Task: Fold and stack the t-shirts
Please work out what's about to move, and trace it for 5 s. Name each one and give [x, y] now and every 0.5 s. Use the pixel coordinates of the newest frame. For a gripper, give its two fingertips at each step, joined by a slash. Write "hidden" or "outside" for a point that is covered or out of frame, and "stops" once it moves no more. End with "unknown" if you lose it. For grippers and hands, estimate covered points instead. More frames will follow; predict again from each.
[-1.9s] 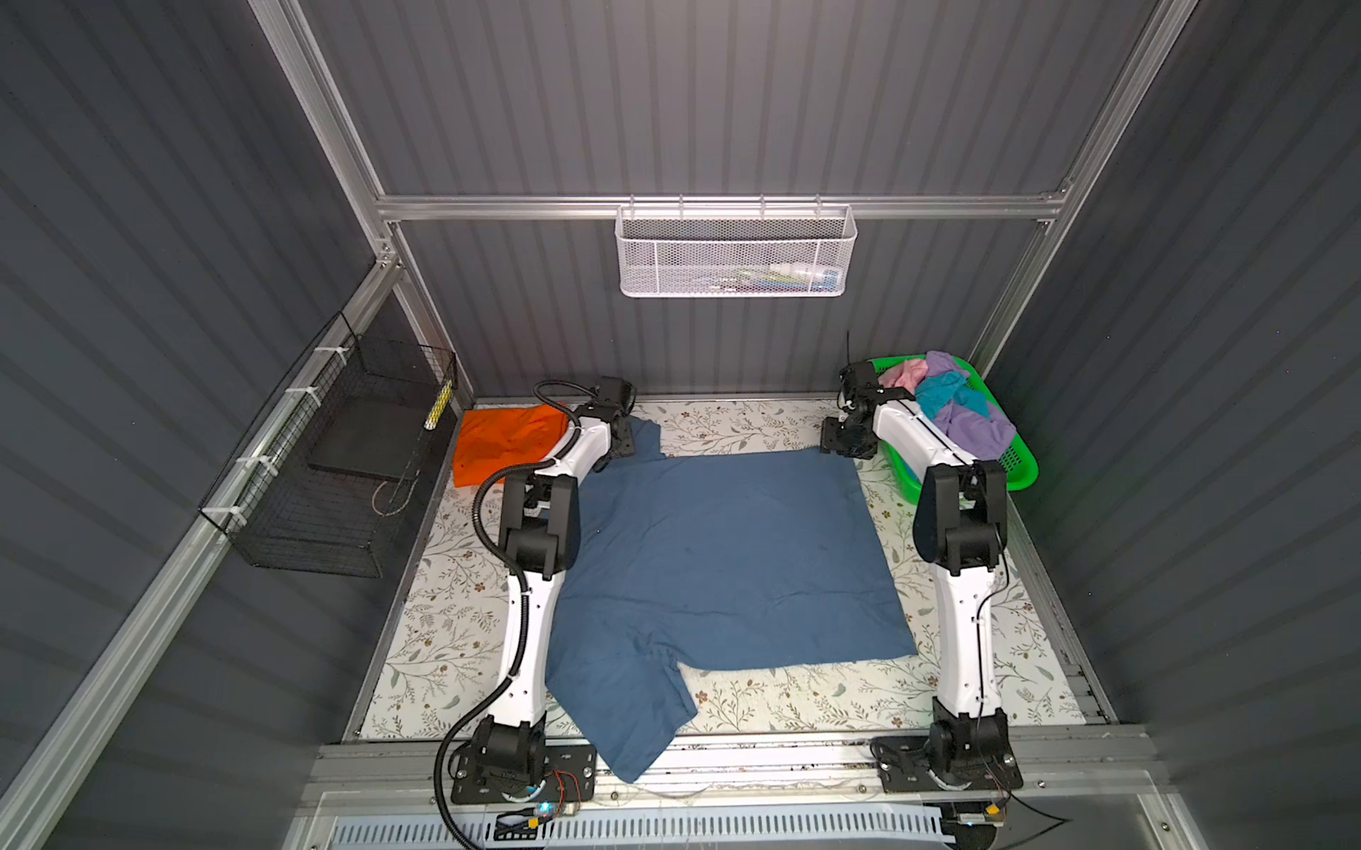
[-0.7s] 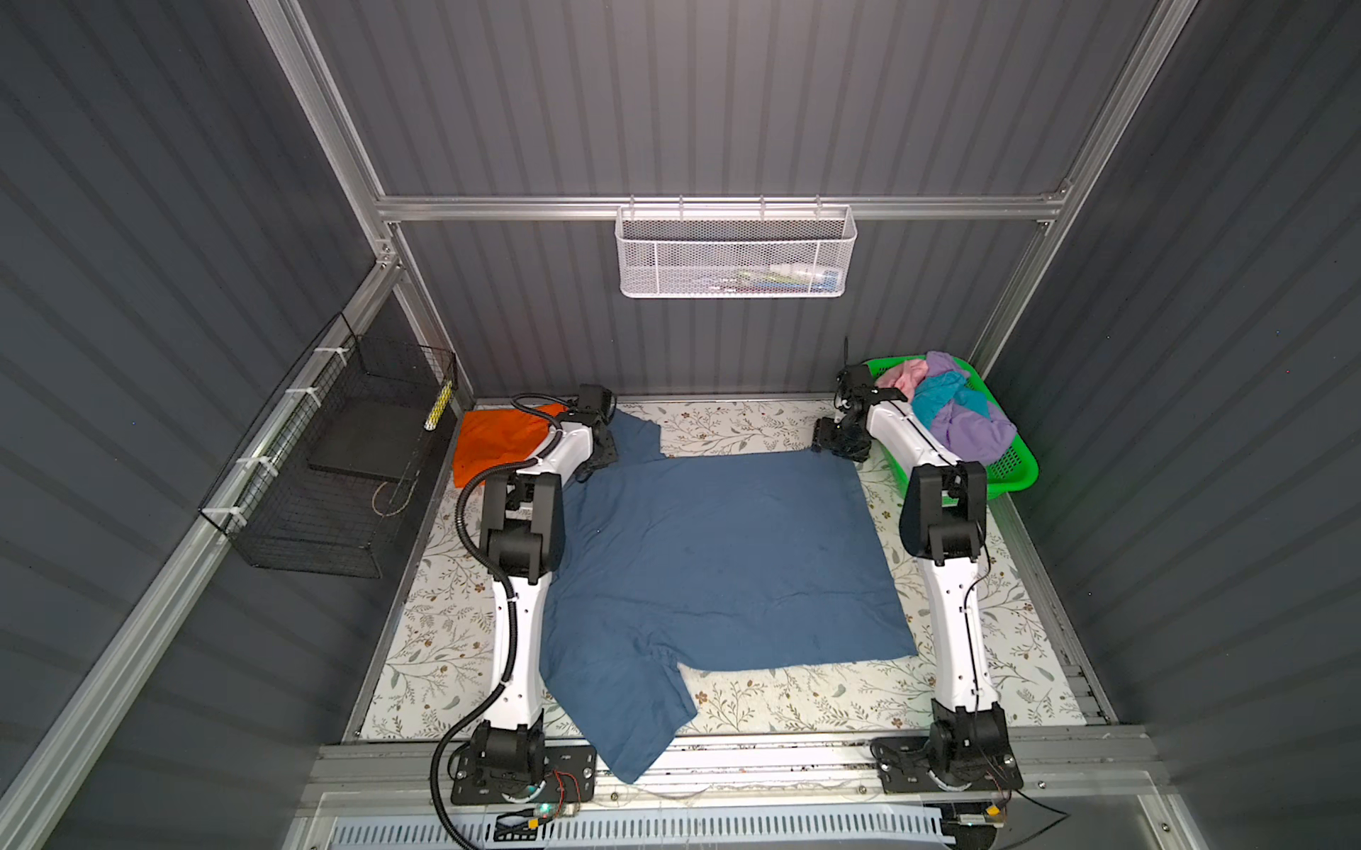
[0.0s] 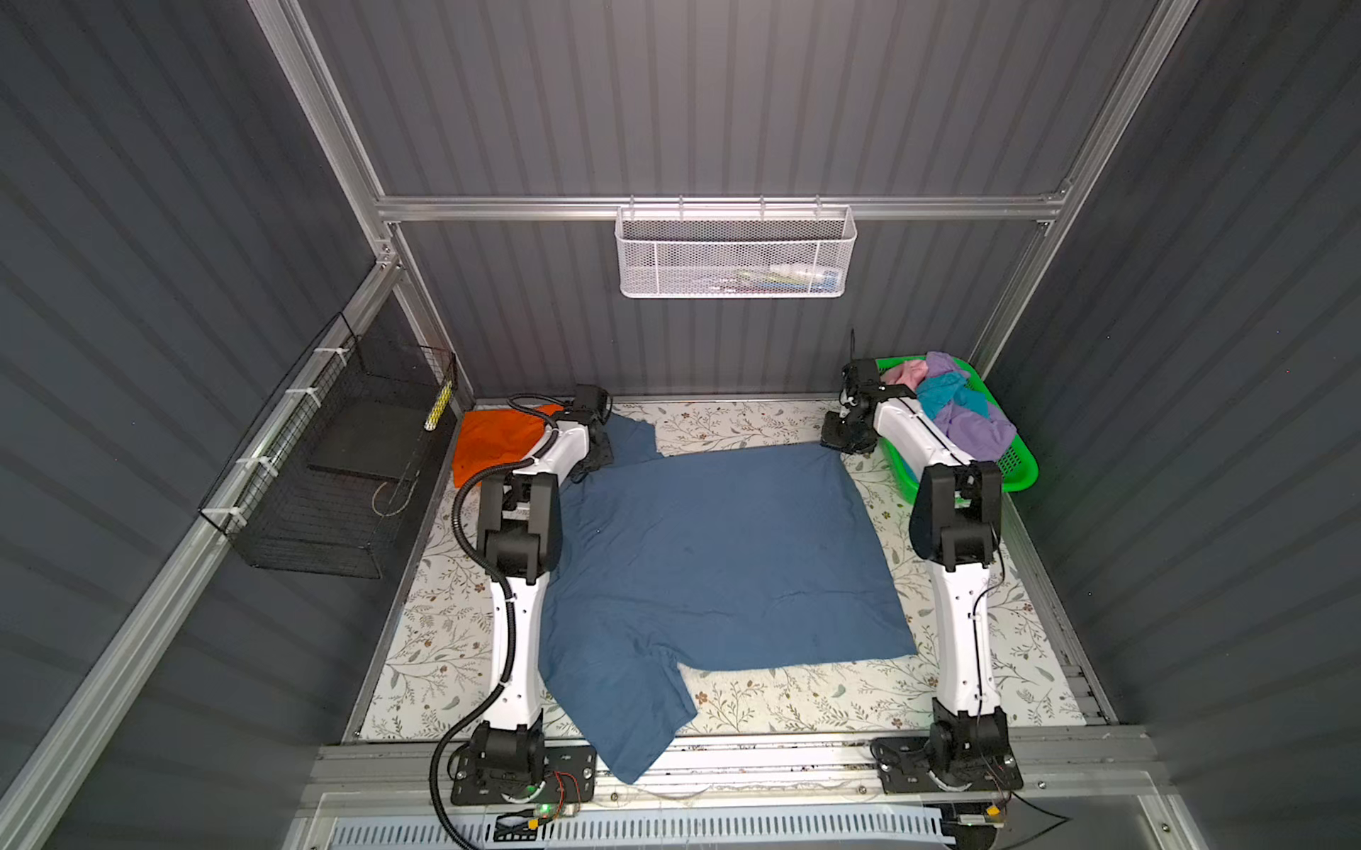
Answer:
blue t-shirt: [700, 572] [700, 569] [700, 586] [698, 594] stops
robot's left gripper: [584, 464]/[585, 464] [572, 453]/[572, 453] [566, 504]/[567, 504] [562, 523]/[570, 521] [540, 459]/[572, 452] [571, 466]/[602, 460] [595, 460]/[595, 460] [584, 417]/[585, 417] [578, 581]/[579, 581] [549, 605]/[580, 593] [582, 546]/[589, 544]
robot's right gripper: [831, 446]/[831, 446] [842, 443]/[842, 443] [847, 468]/[848, 468] [850, 495]/[851, 495] [854, 490]/[870, 496] [853, 481]/[868, 486] [852, 481]/[867, 486] [863, 461]/[876, 466] [858, 466]/[872, 470] [847, 479]/[862, 483] [716, 492]/[721, 491]

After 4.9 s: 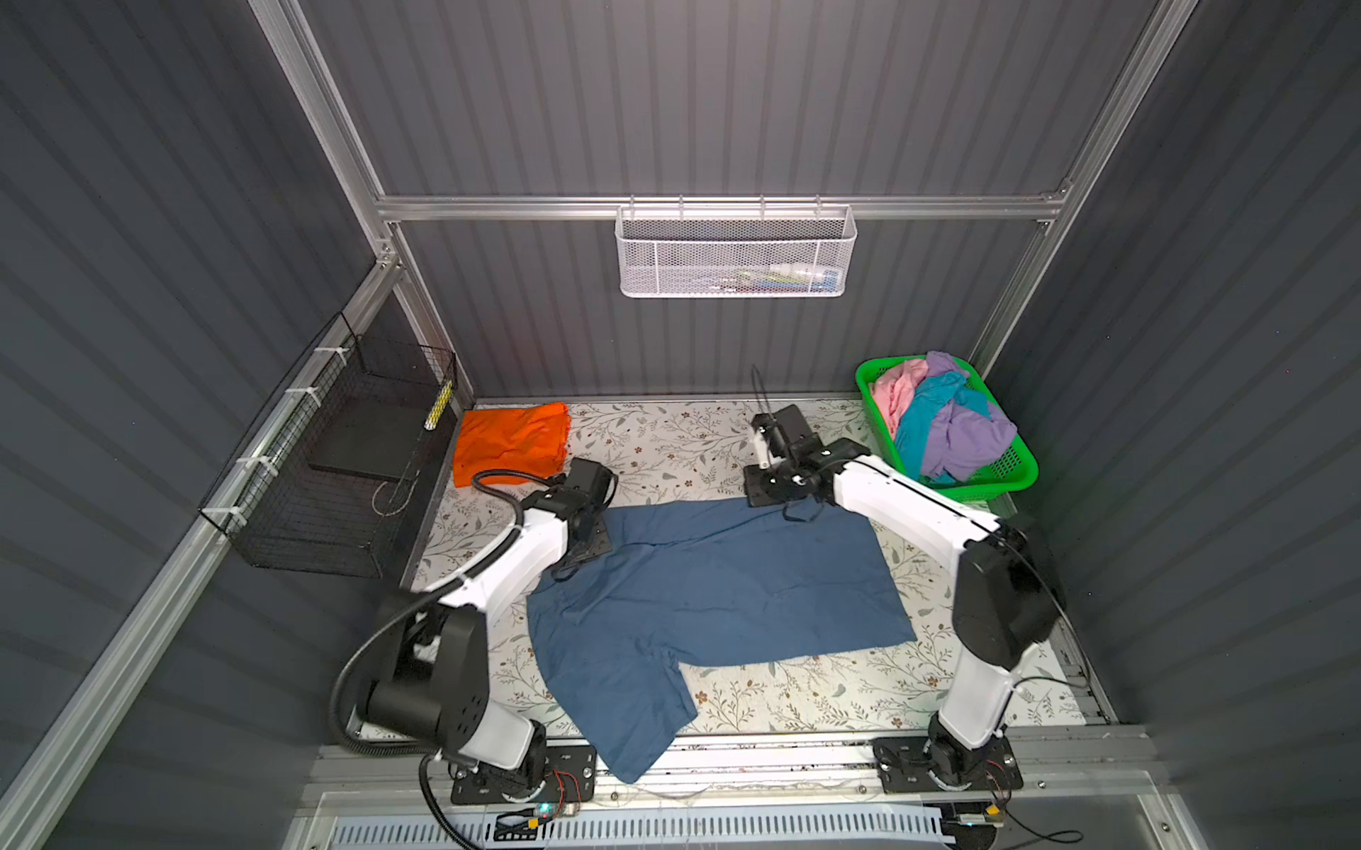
robot's left gripper: [577, 552]/[584, 550] [568, 532]/[572, 530] [565, 529]/[569, 527] [562, 526]/[566, 524] [584, 503]/[595, 499] [608, 528]/[618, 524] [606, 529]/[616, 525] [602, 529]/[613, 525] stops
robot's right gripper: [748, 491]/[752, 490] [648, 520]/[655, 519] [629, 572]/[636, 572] [683, 609]/[689, 607] [787, 480]/[799, 482] [796, 502]/[804, 503] [839, 562]/[846, 563] [800, 478]/[800, 478] [812, 523]/[813, 523] [853, 561]/[853, 561] [830, 535]/[831, 535]

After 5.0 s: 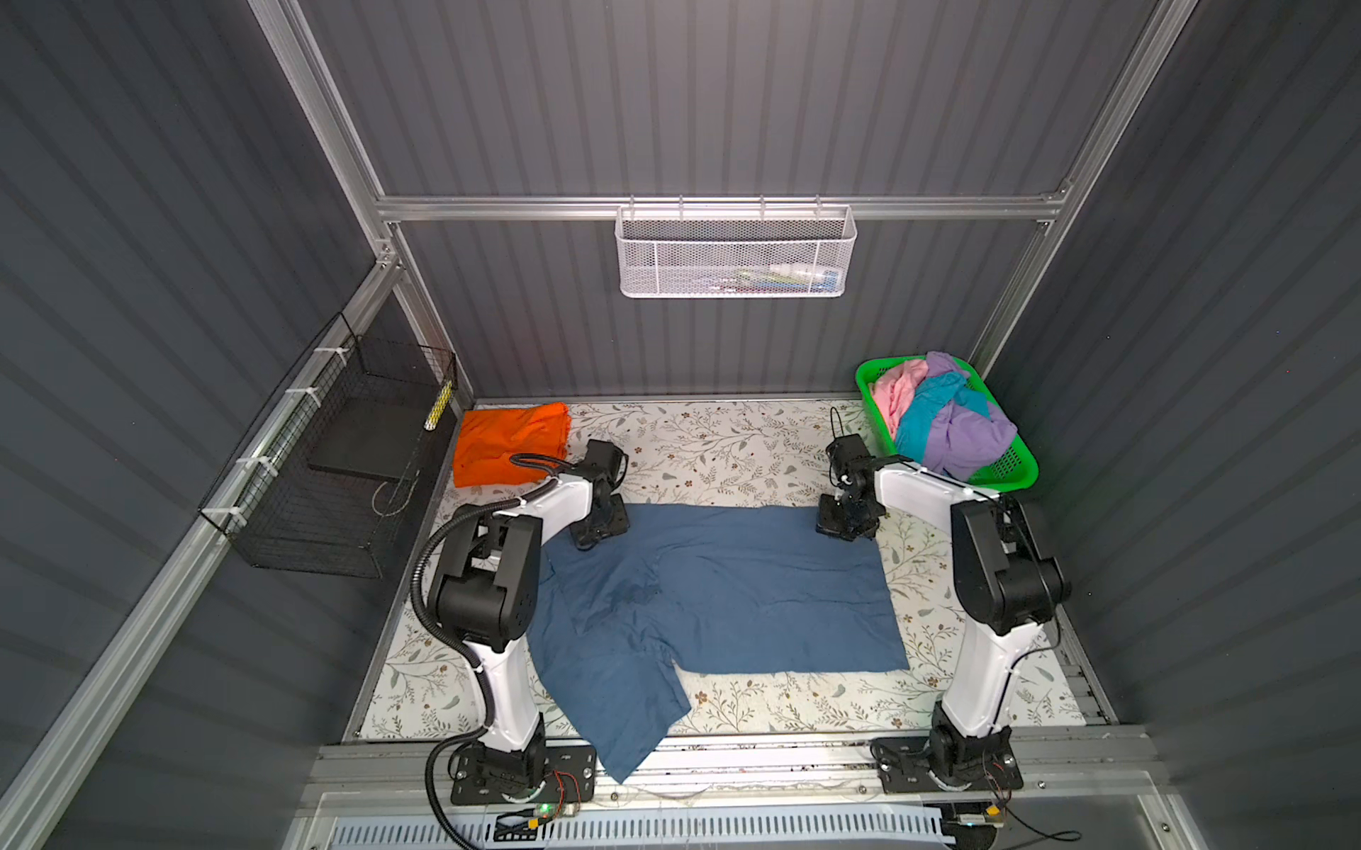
blue t-shirt: [693, 608] [704, 557] [706, 542] [706, 542] [706, 542] [708, 539] [715, 525] [717, 503] stops
robot's left gripper: [595, 535]/[616, 529] [613, 492]/[637, 485] [613, 482]/[642, 474] [581, 578]/[601, 571] [572, 667]/[608, 654] [601, 642]/[602, 642] [612, 558]/[612, 558] [595, 504]/[595, 503] [599, 484]/[599, 484] [588, 465]/[599, 462] [589, 485]/[597, 483]
robot's right gripper: [830, 535]/[831, 535] [818, 478]/[820, 479] [836, 479]/[839, 480] [859, 559]/[884, 571] [865, 577]/[900, 597] [872, 576]/[892, 589] [882, 556]/[883, 557] [877, 516]/[878, 517] [870, 502]/[876, 508] [861, 492]/[878, 505] [844, 497]/[845, 497]

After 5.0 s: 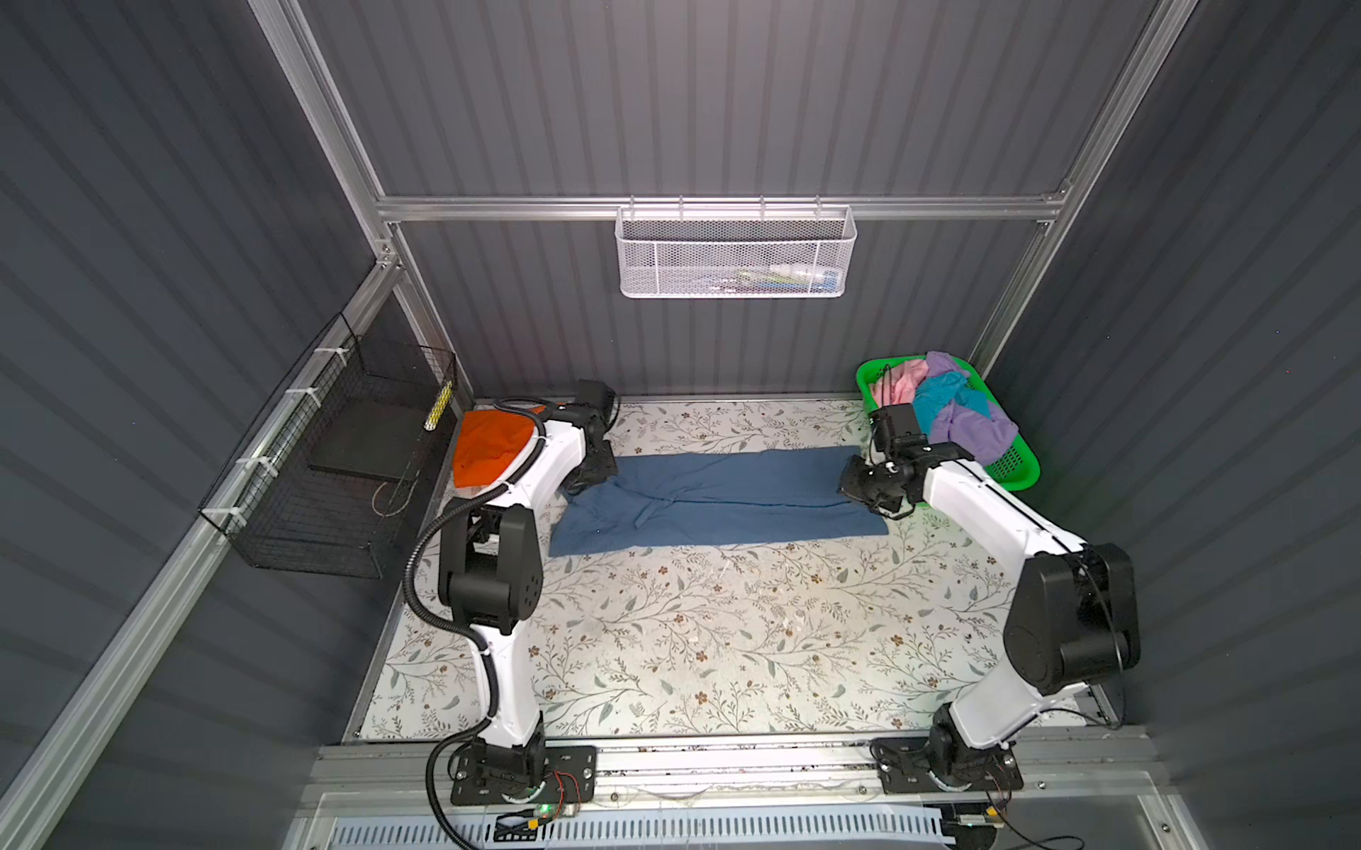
blue t-shirt: [719, 499] [719, 499] [719, 499] [719, 498] [719, 496] [718, 496] [716, 498] [730, 504] [737, 509] [746, 516] [752, 545]
robot's left gripper: [584, 481]/[593, 479] [624, 525]/[630, 524] [631, 484]/[643, 482] [655, 524]/[668, 524] [647, 459]/[662, 464] [640, 456]/[643, 457] [633, 511]/[634, 511] [622, 474]/[628, 474] [632, 432]/[642, 431] [631, 498]/[640, 497] [669, 441]/[679, 440]
robot's right gripper: [848, 493]/[848, 493] [831, 514]/[832, 514] [851, 468]/[853, 469] [848, 505]/[849, 505] [821, 502]/[822, 502] [794, 513]/[795, 514] [774, 518]/[775, 518] [791, 535]/[791, 535] [795, 539]/[796, 539] [827, 545]/[827, 545] [746, 605]/[746, 605]

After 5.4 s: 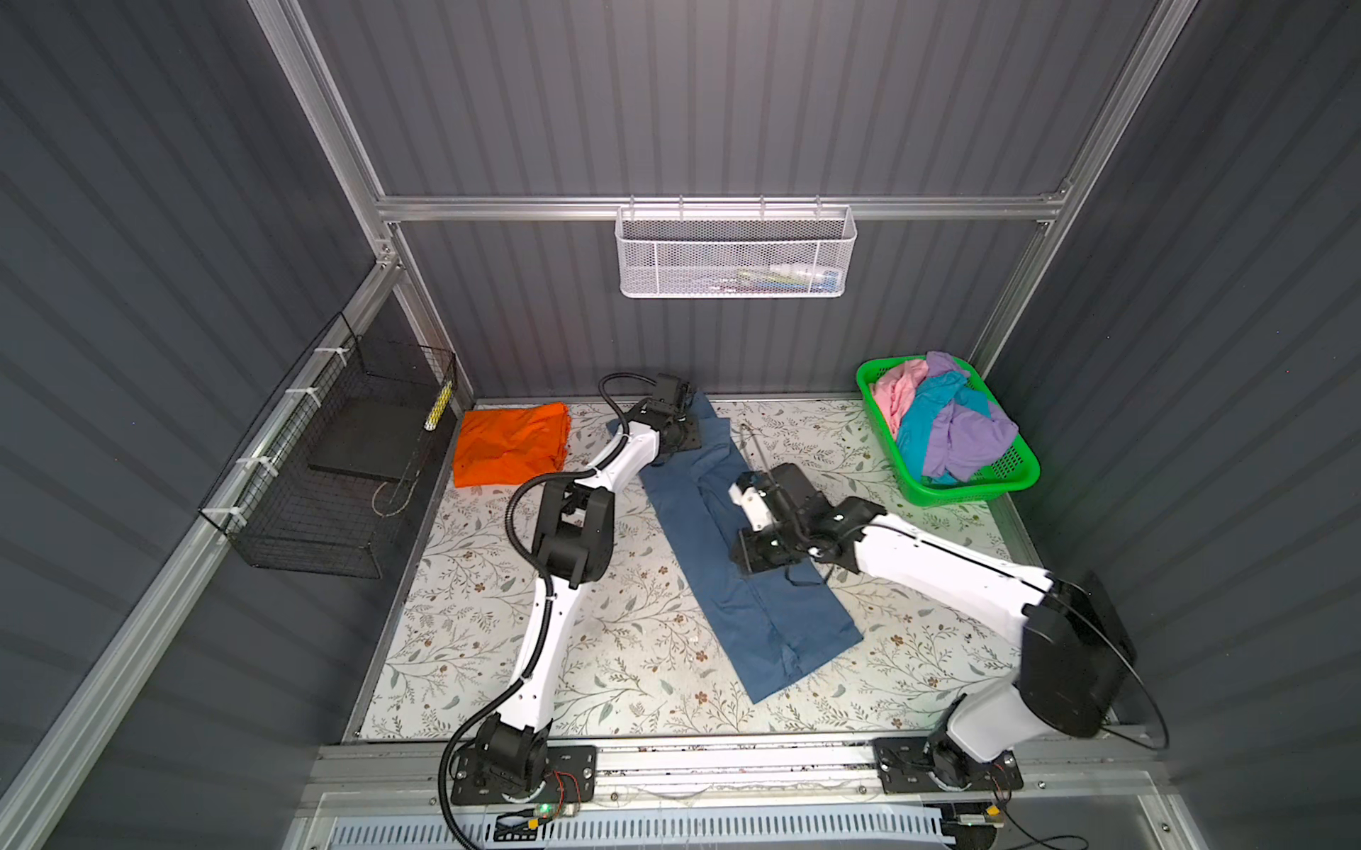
blue t-shirt: [744, 552] [738, 552] [717, 542] [717, 542] [717, 542] [717, 542] [716, 534] [714, 513] [713, 493] [712, 478] [712, 474]
robot's left gripper: [680, 438]/[699, 435] [658, 479]/[672, 477] [670, 453]/[683, 451] [633, 469]/[652, 466] [630, 608]/[658, 605] [645, 654]/[677, 644] [653, 677]/[677, 668] [674, 656]/[674, 656] [676, 537]/[677, 537] [672, 492]/[672, 492] [663, 476]/[677, 472]
robot's right gripper: [732, 557]/[733, 557] [815, 617]/[815, 617] [755, 637]/[756, 637] [765, 627]/[768, 626] [790, 684]/[802, 684] [782, 672]/[804, 677] [783, 666]/[795, 669] [784, 657]/[785, 657] [767, 534]/[767, 534] [760, 474]/[760, 474] [750, 468]/[761, 476]

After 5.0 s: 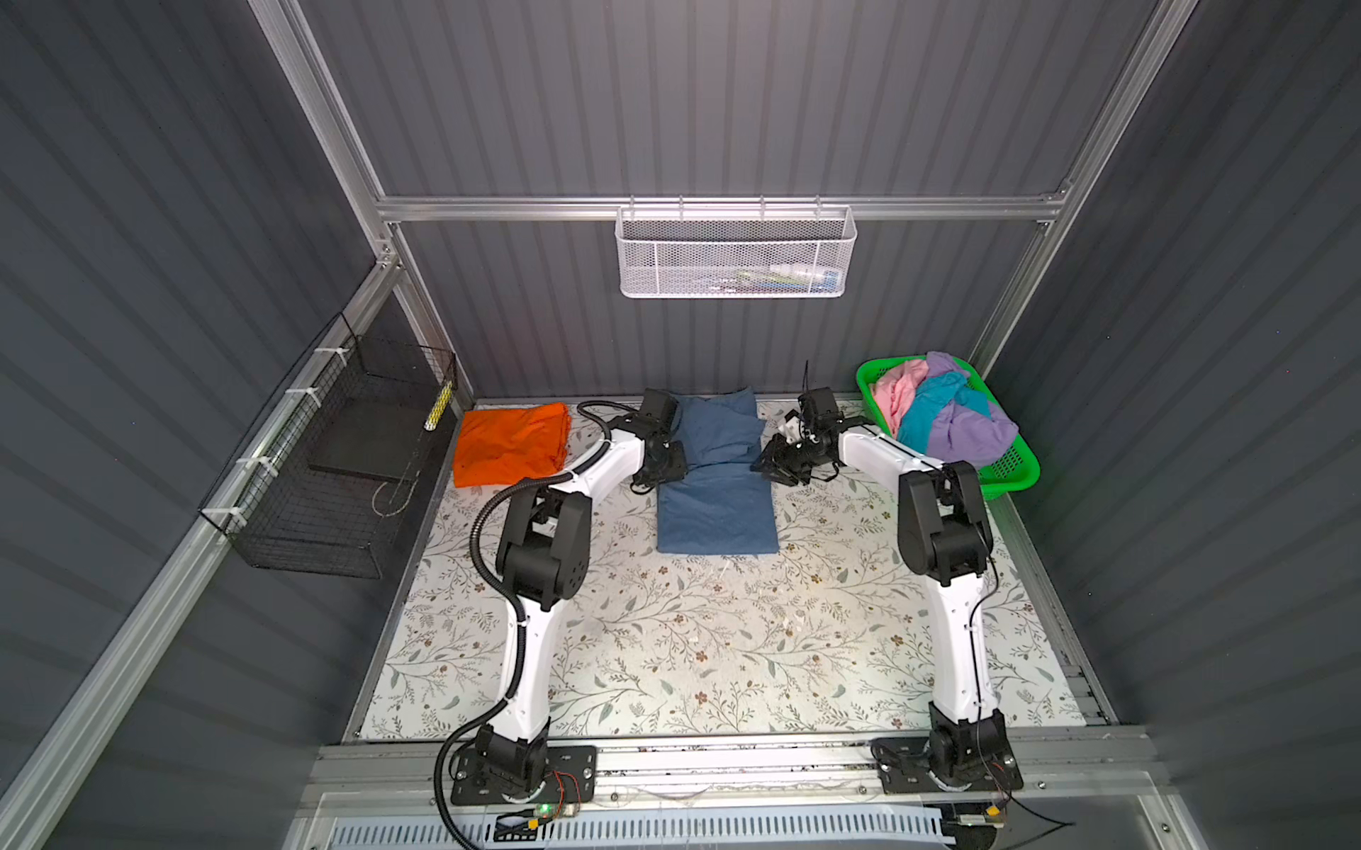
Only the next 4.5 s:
blue t-shirt: [712, 474] [712, 474] [712, 474] [712, 474] [715, 500] [723, 528] [721, 526] [720, 516] stops
robot's left gripper: [663, 476]/[677, 472] [648, 476]/[666, 471] [644, 555]/[672, 550] [656, 549]/[673, 544] [664, 559]/[664, 559] [656, 585]/[657, 584] [673, 516]/[674, 516] [666, 470]/[667, 470] [658, 472]/[674, 465] [645, 434]/[652, 431]
robot's right gripper: [750, 468]/[761, 476] [770, 454]/[775, 457] [759, 550]/[781, 555] [761, 552]/[778, 557] [773, 558]/[774, 558] [795, 609]/[796, 610] [782, 546]/[783, 546] [774, 482]/[774, 482] [771, 477]/[779, 483] [788, 439]/[789, 440]

